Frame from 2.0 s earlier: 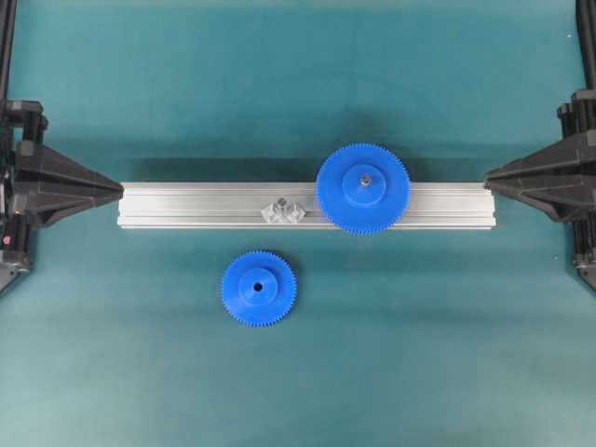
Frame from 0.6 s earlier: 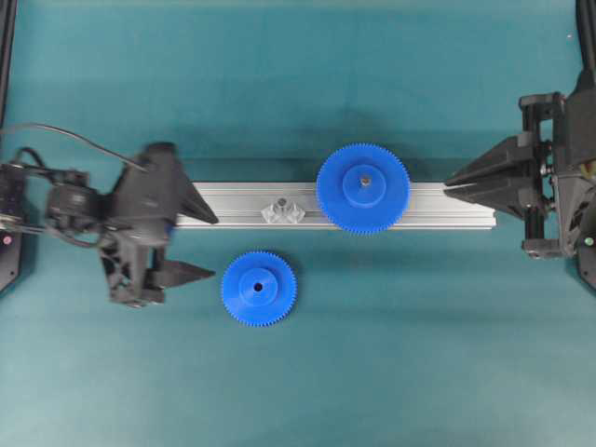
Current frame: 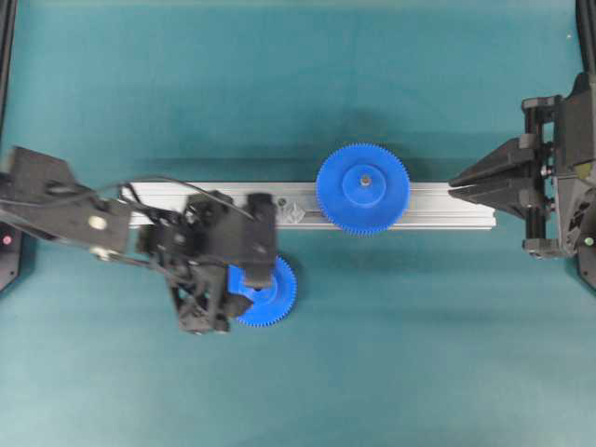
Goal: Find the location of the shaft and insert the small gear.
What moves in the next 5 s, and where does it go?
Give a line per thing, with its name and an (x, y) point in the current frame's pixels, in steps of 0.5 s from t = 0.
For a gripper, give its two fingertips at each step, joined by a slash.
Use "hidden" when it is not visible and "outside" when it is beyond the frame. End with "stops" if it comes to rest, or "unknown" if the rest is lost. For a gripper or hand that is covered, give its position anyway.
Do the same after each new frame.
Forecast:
small blue gear: (259, 289) (259, 289) (259, 289) (259, 289) (259, 289) (259, 289) (258, 289) (258, 278) (270, 241) (275, 212) (272, 204)
left gripper: (254, 255)/(252, 304) (255, 262)/(252, 313) (257, 261)/(254, 312) (258, 261)/(256, 312) (259, 261)/(258, 312) (260, 262)/(258, 312) (259, 268)/(257, 309) (259, 259)/(258, 296) (270, 221)/(269, 256) (275, 191)/(274, 226) (271, 184)/(269, 220)
right gripper: (449, 183)/(449, 192) (462, 183)/(462, 193) (470, 184)/(470, 193) (473, 184)/(473, 194) (475, 184)/(475, 194) (475, 184)/(475, 194) (476, 184)/(476, 194) (478, 184)/(478, 194) stops

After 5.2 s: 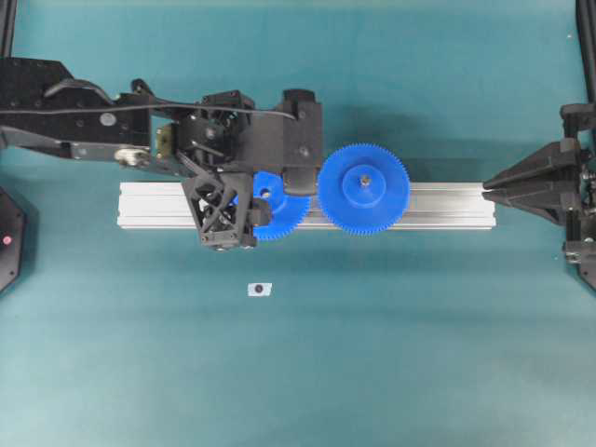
small blue gear: (271, 201) (277, 207) (282, 210) (286, 205) stops
left gripper: (270, 182)/(267, 218) (276, 188)/(275, 224) (281, 191)/(280, 227) (285, 186)/(283, 222) (287, 184)/(286, 220) (287, 185)/(287, 222) (285, 186)/(285, 223) (285, 186)/(286, 223) (285, 184)/(286, 221) (283, 183)/(284, 220) (291, 169)/(292, 205)

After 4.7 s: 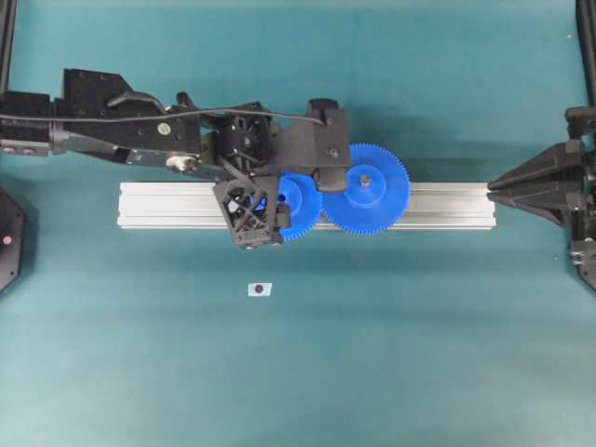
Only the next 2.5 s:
left gripper: (283, 183)/(284, 220) (296, 160)/(297, 196) (282, 158)/(282, 189) (282, 161)/(282, 192) (283, 164)/(282, 196) (283, 168)/(282, 199)

